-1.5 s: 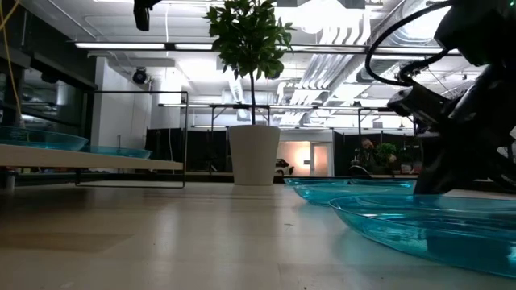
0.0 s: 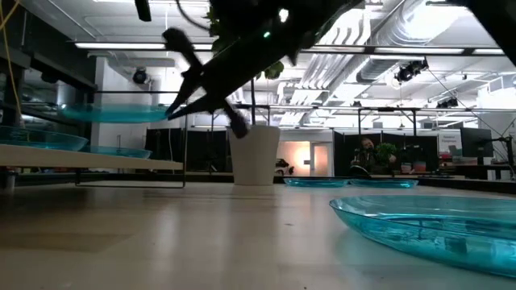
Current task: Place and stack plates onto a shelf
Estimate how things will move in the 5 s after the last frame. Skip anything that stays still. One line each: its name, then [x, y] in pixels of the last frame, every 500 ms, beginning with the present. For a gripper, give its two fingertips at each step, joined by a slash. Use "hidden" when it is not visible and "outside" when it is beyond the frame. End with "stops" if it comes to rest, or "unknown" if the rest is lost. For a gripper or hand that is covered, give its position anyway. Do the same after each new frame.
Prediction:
translucent blue plate: [111, 114] [112, 126] [112, 138] [112, 151] stops
translucent blue plate: [316, 182] [316, 182] [316, 182] [316, 182] [316, 182] [316, 182] [316, 182] [321, 183] [331, 186] stops
robot's right gripper: [166, 118]/[166, 118] [142, 138]/[143, 139] [138, 116]/[155, 136] [230, 114]/[247, 127] [317, 95]/[334, 117] [312, 129]/[329, 135] [321, 176]/[323, 176] [331, 189]/[331, 189] [355, 180]/[355, 180] [410, 142]/[410, 142] [402, 143]/[409, 149]

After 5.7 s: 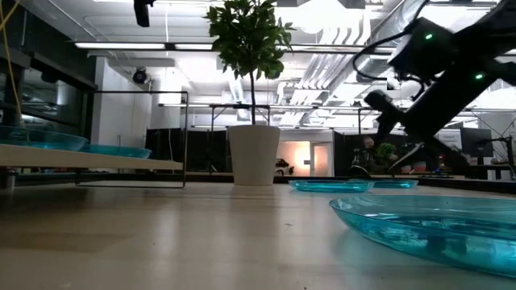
translucent blue plate: [331, 186] [331, 186] [331, 185] [279, 146] [226, 106] [161, 79] [47, 103] [28, 117] [20, 130] [20, 135] [20, 135]
robot's right gripper: [371, 156]/[387, 170] [354, 185]/[373, 196] [373, 192]/[373, 193] [361, 131]/[361, 131] [331, 95]/[331, 95] [218, 92]/[218, 92] [110, 114]/[110, 114] [76, 110]/[81, 118] [94, 94]/[120, 127] [273, 130]/[289, 141] [349, 127]/[370, 148]

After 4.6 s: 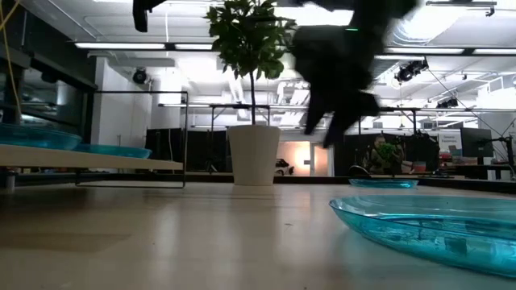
translucent blue plate: [384, 184] [384, 184] [384, 184] [384, 184] [384, 184] [384, 184] [382, 181] [381, 178] [372, 167] [364, 167] [355, 176]
robot's left gripper: outside outside outside [185, 21]/[185, 5] [182, 34]/[186, 22] [179, 37]/[184, 27] [178, 42]/[183, 33] [177, 44]/[182, 35] [177, 45]/[182, 35] stops
robot's right gripper: [306, 137]/[322, 148] [350, 130]/[372, 151] [321, 116]/[338, 135] [372, 136]/[393, 140] [407, 171]/[430, 174] [405, 179]/[426, 187] [412, 188]/[427, 193] [417, 191]/[418, 192] [403, 156]/[403, 156] [386, 136]/[386, 136] [367, 120]/[367, 120]

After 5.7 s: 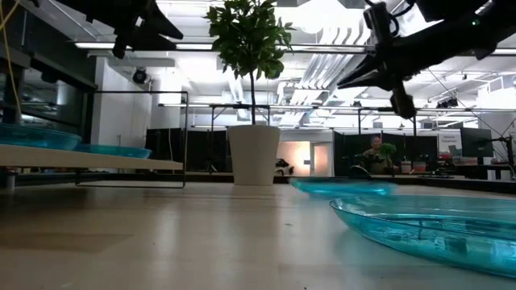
translucent blue plate: [343, 188] [343, 189] [343, 190] [343, 190] [342, 190] [333, 189] [323, 146] [256, 112] [151, 101] [45, 91] [21, 113]
robot's left gripper: [176, 47]/[182, 38] [176, 47]/[182, 38] [176, 47]/[182, 38] [174, 47]/[181, 39] [174, 47]/[181, 39] [174, 48]/[181, 39] [174, 48]/[181, 39] [174, 48]/[181, 39] [183, 30]/[187, 18] [188, 8]/outside [188, 10]/outside
robot's right gripper: [337, 87]/[337, 87] [342, 118]/[342, 118] [389, 167]/[407, 180] [377, 178]/[396, 193] [344, 187]/[363, 199] [364, 202]/[365, 203] [349, 150]/[349, 150] [312, 101]/[312, 101] [202, 80]/[202, 80] [93, 94]/[93, 94] [69, 100]/[72, 102]

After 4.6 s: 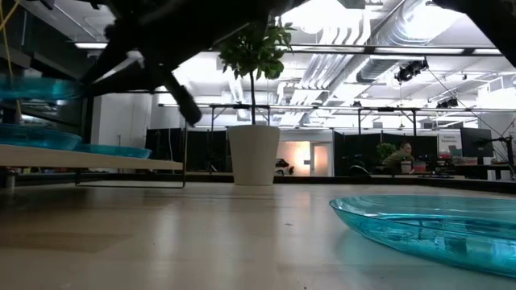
translucent blue plate: [24, 89] [21, 120] [19, 133] stops
translucent blue plate: [458, 230] [458, 230] [458, 230] [458, 230] [458, 230] [458, 230] [459, 229] [460, 229] [460, 229] [457, 230] [442, 233]
robot's left gripper: [187, 8]/outside [187, 10]/outside [187, 12]/outside [187, 12]/outside [188, 10]/outside [188, 10]/outside [188, 9]/outside [188, 9]/outside [192, 18]/[194, 2] stops
robot's right gripper: [79, 95]/[79, 95] [63, 93]/[72, 102] [141, 105]/[165, 121] [402, 149]/[398, 147] [453, 95]/[472, 121] [450, 144]/[474, 175] [441, 193]/[467, 218] [433, 140]/[452, 169] [455, 165]/[474, 185] [449, 203]/[471, 224] [468, 222]/[470, 224]

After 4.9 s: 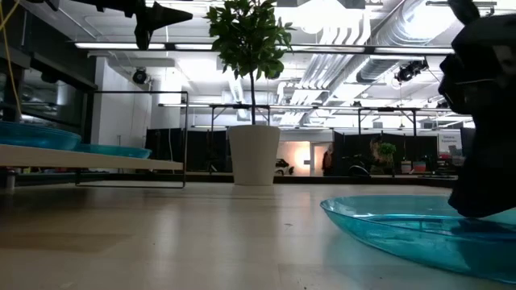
translucent blue plate: [453, 232] [400, 239] [395, 240] [391, 240] [367, 233] [343, 225] [258, 156] [158, 71] [117, 64] [115, 110] [94, 131]
robot's left gripper: [193, 17]/[194, 1] [192, 10]/outside outside outside outside outside outside outside outside outside outside
robot's right gripper: [458, 213]/[469, 224] [459, 171]/[459, 171] [443, 157]/[444, 157] [417, 175]/[441, 201] [389, 200]/[417, 230] [419, 231]/[419, 231] [343, 154]/[343, 154] [235, 84]/[235, 84] [209, 77]/[209, 77] [173, 118]/[173, 118] [144, 132]/[145, 133]

